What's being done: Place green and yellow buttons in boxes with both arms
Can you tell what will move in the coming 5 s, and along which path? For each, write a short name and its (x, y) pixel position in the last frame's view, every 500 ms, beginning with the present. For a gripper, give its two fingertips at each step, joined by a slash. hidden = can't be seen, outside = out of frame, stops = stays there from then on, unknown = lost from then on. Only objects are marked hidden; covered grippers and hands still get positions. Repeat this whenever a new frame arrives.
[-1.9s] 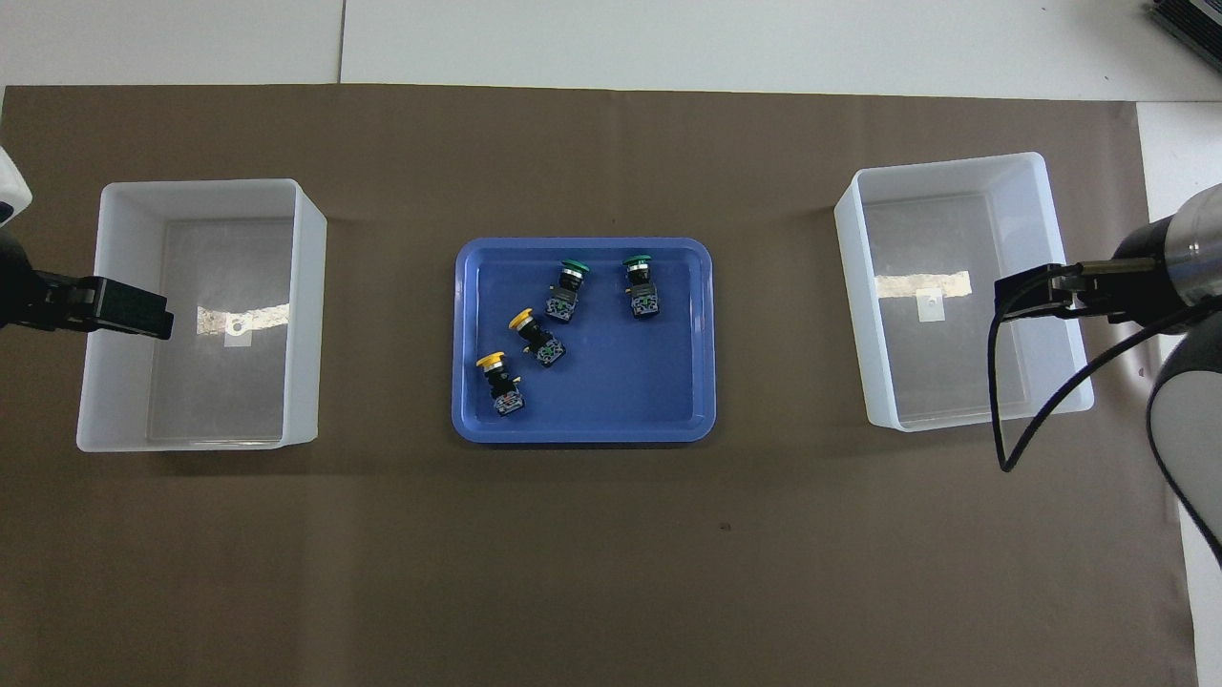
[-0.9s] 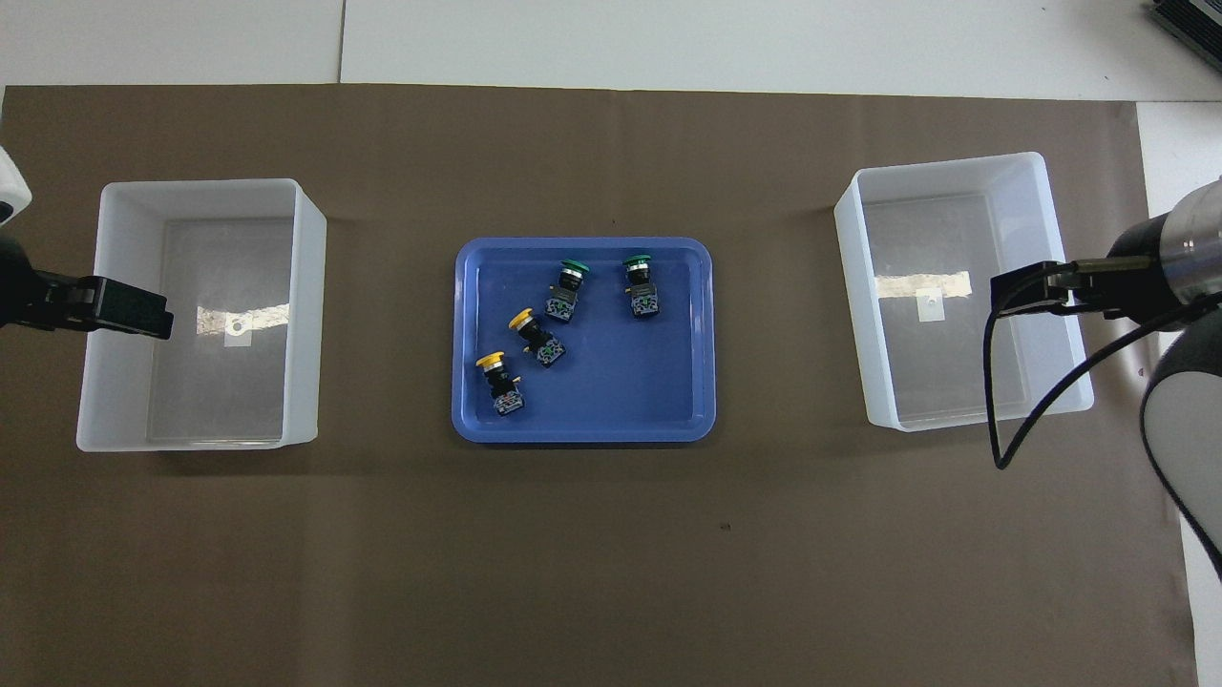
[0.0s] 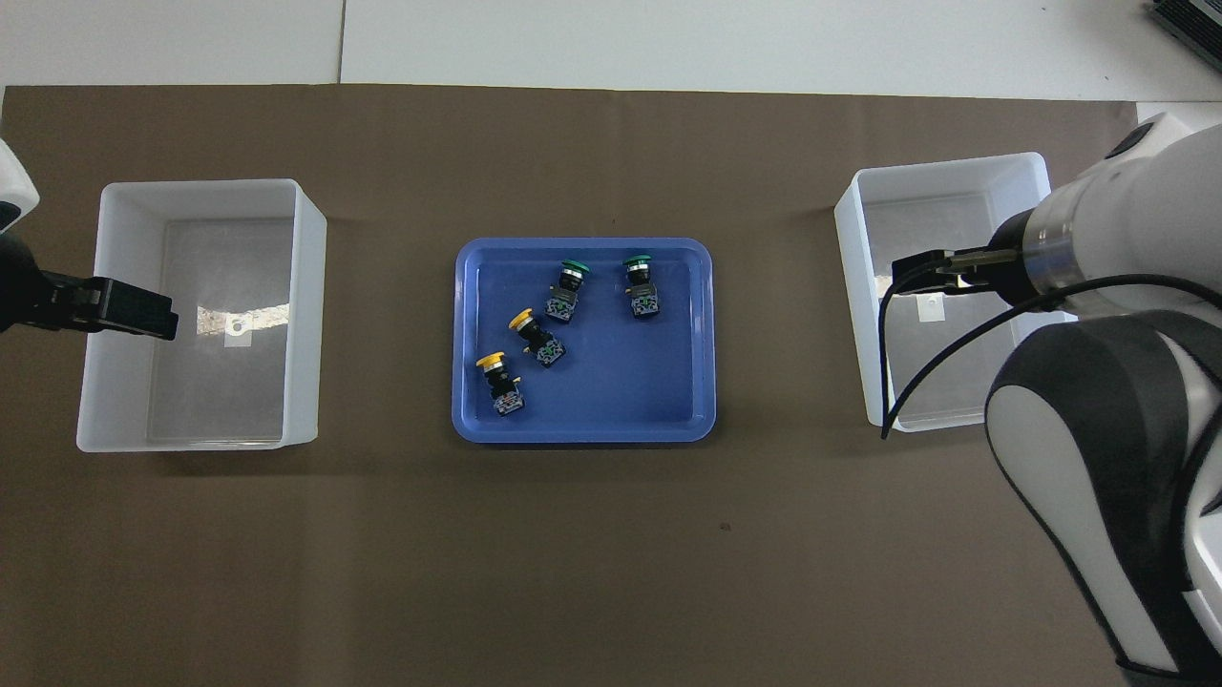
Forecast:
green button: (642, 286) (642, 286) (642, 286) (642, 286) (642, 285) (681, 255) (794, 211) (900, 227) (969, 241) (974, 240) (951, 235)
yellow button: (500, 382) (500, 382) (500, 382) (500, 382) (500, 382) (500, 382) (500, 382) (500, 382) (503, 380) (495, 369) (419, 329)
robot's left gripper: (163, 324)/(54, 316) (163, 314)/(54, 314) (265, 290)/(170, 316) (382, 302)/(303, 337) (414, 310)/(339, 346) (457, 324)/(387, 359) (485, 345)/(418, 377) (534, 372)/(472, 401) (536, 371)/(485, 395) (525, 369)/(496, 382) (438, 315)/(403, 334)
robot's right gripper: (1005, 279)/(910, 283) (820, 268)/(741, 272) (731, 265)/(660, 272) (676, 292)/(613, 301) (662, 290)/(629, 297) (678, 259)/(649, 263) (816, 217)/(783, 215) (939, 237)/(905, 238) (1006, 255)/(972, 258) (991, 244)/(960, 248) (972, 238)/(943, 242)

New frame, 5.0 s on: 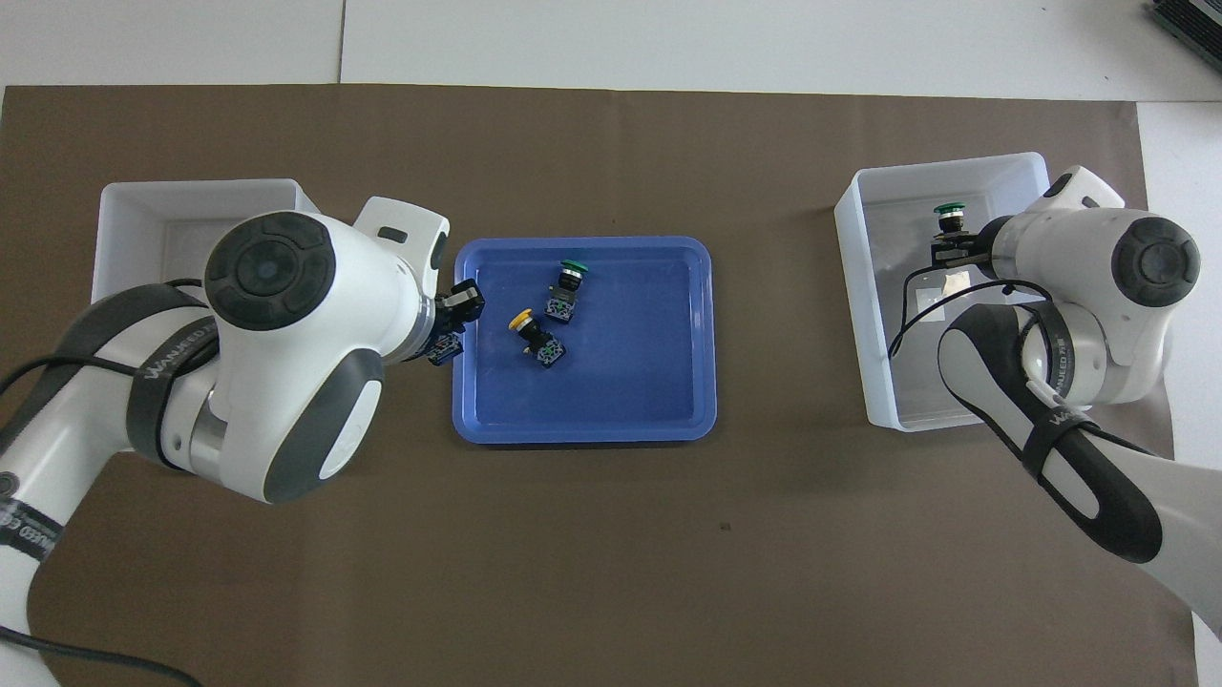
yellow button: (435, 332) (223, 292) (180, 330) (199, 356) (212, 363) stops
robot's left gripper: (451, 320)/(417, 338) (241, 288)/(202, 301) (190, 330)/(154, 336) (221, 361)/(187, 364) (229, 360)/(183, 364) (223, 337)/(150, 342) (167, 297)/(82, 304) (218, 268)/(126, 290) (319, 270)/(235, 303) (359, 275)/(278, 310) (378, 274)/(300, 312)
robot's right gripper: (972, 239)/(943, 243) (976, 240)/(948, 244) (998, 221)/(934, 231) (987, 219)/(909, 229) (846, 237)/(767, 236) (725, 244)/(652, 228) (648, 264)/(581, 239) (615, 276)/(551, 252) (613, 285)/(554, 264) (601, 295)/(560, 282) (607, 282)/(580, 273)

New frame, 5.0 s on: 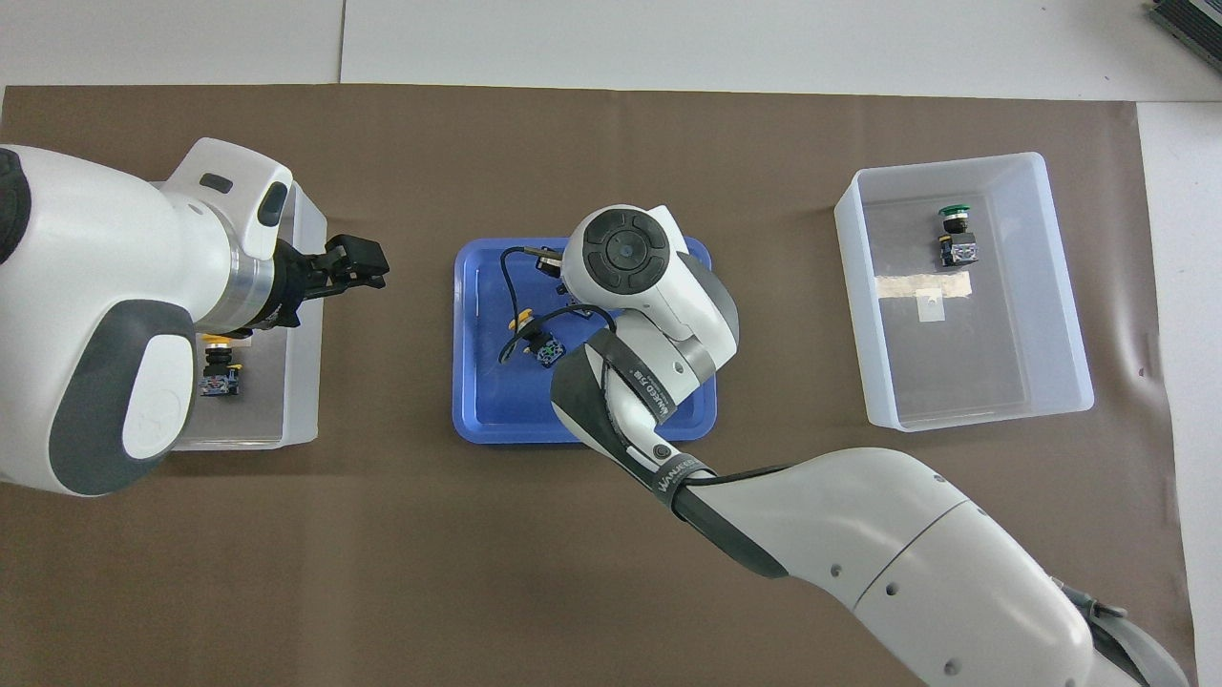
green button: hidden hidden (843, 263) (909, 262) (926, 259) stops
yellow button: (537, 338) (537, 338) (537, 338) hidden hidden hidden hidden (322, 247) (286, 266) (250, 284) (262, 292)
robot's left gripper: (372, 275)/(294, 311) (457, 272)/(391, 317) (540, 306)/(481, 351) (566, 318)/(513, 358) (577, 326)/(526, 364) (562, 334)/(540, 352) (510, 293)/(485, 313) (347, 247)/(317, 268) (232, 261)/(202, 275) (272, 291)/(243, 302) (284, 300)/(254, 309)
robot's right gripper: (603, 284)/(576, 275) (722, 243)/(691, 236) (864, 255)/(830, 256) (951, 254)/(919, 258) (922, 250)/(893, 254) (934, 247)/(907, 251) (954, 238)/(903, 245) (999, 204)/(927, 210) (1021, 231)/(934, 237) (990, 278)/(895, 291) (1035, 294)/(933, 305)

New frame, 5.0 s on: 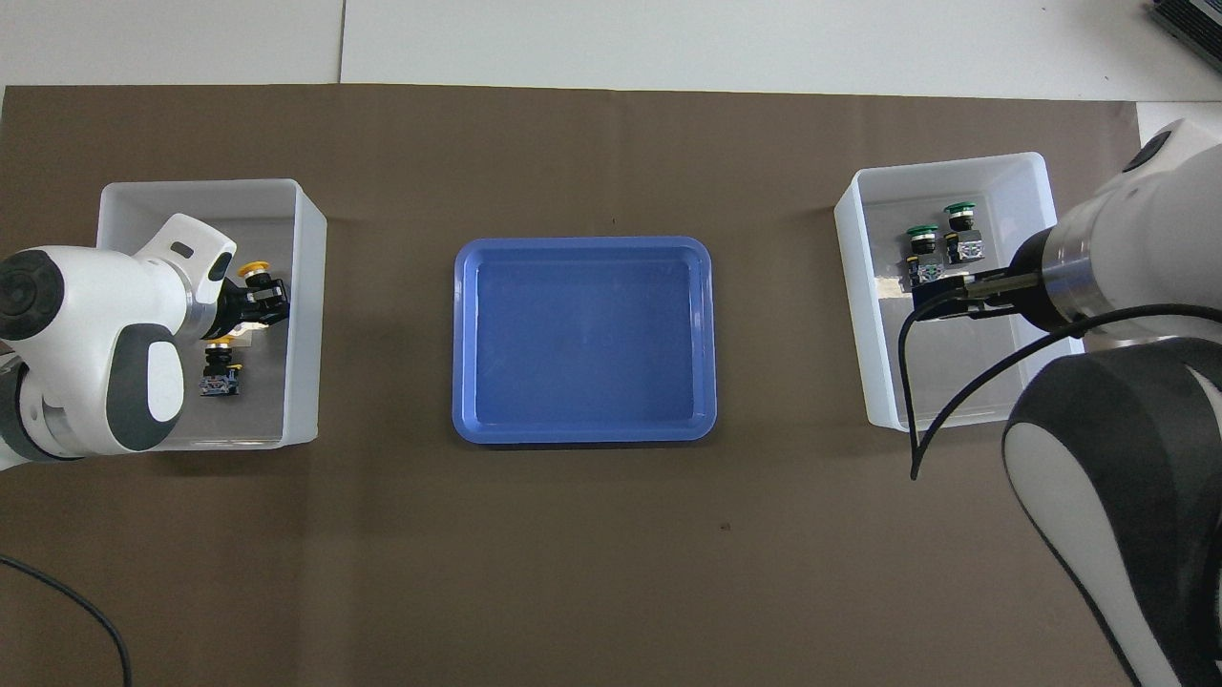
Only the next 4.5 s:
robot's left gripper: (283, 300)/(255, 309) (266, 275)/(198, 295) (224, 284)/(139, 290) (176, 295)/(77, 299) (185, 298)/(80, 296) (185, 311)/(76, 307) (159, 329)/(47, 325) (166, 334)/(57, 330) stops
robot's right gripper: (1035, 294)/(932, 306) (1058, 294)/(956, 300) (1087, 293)/(985, 295) (1092, 295)/(990, 296) (1088, 317)/(987, 318) (1088, 323)/(987, 324) (1087, 323)/(986, 324) (1093, 324)/(992, 324) stops

